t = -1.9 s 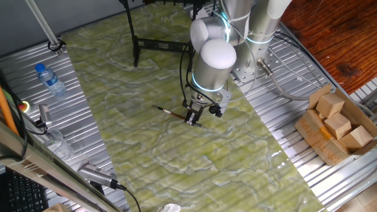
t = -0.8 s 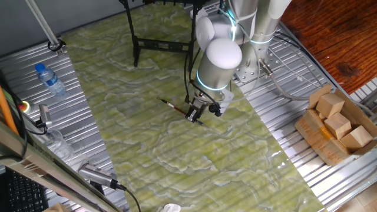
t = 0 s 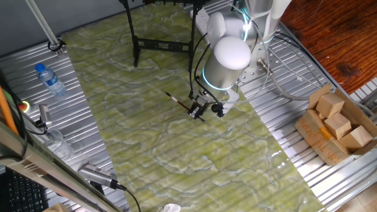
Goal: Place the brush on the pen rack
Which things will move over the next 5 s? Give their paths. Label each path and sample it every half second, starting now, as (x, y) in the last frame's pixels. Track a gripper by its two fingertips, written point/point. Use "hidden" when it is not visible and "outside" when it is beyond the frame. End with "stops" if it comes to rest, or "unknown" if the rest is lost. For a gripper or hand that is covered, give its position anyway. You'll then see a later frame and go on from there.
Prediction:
calligraphy brush with brown handle: (188, 109) (188, 108) (190, 105) (191, 102) (191, 99) (192, 98) (192, 98) (193, 98) (194, 97) stops
gripper: (196, 114)/(195, 115) (197, 113)/(196, 114) (198, 112)/(197, 113) (199, 109)/(198, 110) (199, 106)/(198, 106) (199, 105)/(198, 106) (198, 105)/(197, 106) (198, 107)/(197, 107) (198, 105)/(197, 105) stops

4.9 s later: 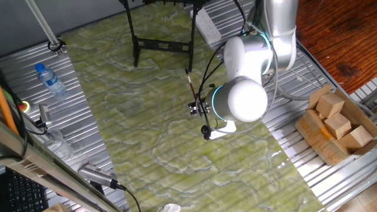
calligraphy brush with brown handle: (194, 95) (198, 92) (200, 90) (202, 88) (203, 86) (204, 85) (205, 84) (207, 84) (207, 85) (206, 84) (205, 81)
gripper: (199, 104)/(198, 104) (201, 101)/(200, 101) (204, 98)/(202, 98) (205, 96)/(204, 97) (206, 96)/(205, 96) (208, 96)/(207, 96) (208, 95)/(207, 95) (209, 96)/(207, 96) (209, 95)/(207, 95) (208, 94)/(207, 94) (208, 90)/(207, 91)

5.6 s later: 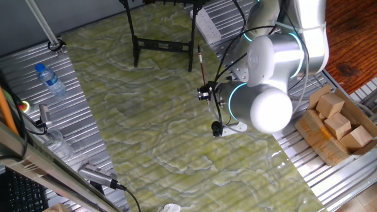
calligraphy brush with brown handle: (204, 78) (201, 75) (199, 70) (196, 65) (194, 61) (193, 59) stops
gripper: (206, 86)/(204, 86) (203, 81)/(202, 81) (201, 77)/(200, 77) (200, 74)/(198, 74) (198, 69)/(196, 70) stops

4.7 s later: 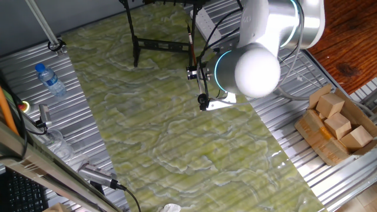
calligraphy brush with brown handle: (194, 58) (193, 57) (193, 58) (193, 55) (191, 51) (189, 48) (187, 46) (185, 44) stops
gripper: (196, 69)/(195, 69) (196, 67)/(195, 67) (197, 65)/(195, 66) (195, 63)/(194, 63) (193, 59)/(192, 59) (191, 56)/(190, 56) (189, 54)/(188, 54) (189, 55)/(187, 55) (188, 54)/(187, 55) stops

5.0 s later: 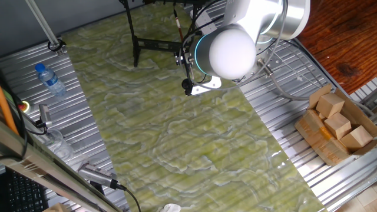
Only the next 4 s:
calligraphy brush with brown handle: (183, 43) (182, 43) (182, 44) (177, 42) (173, 40) stops
gripper: (186, 53)/(185, 54) (185, 53)/(184, 53) (185, 54)/(184, 54) (189, 52)/(180, 55) (190, 53)/(180, 55) (186, 52)/(183, 52) (185, 53)/(185, 53) (189, 58)/(189, 58) (191, 63)/(191, 63)

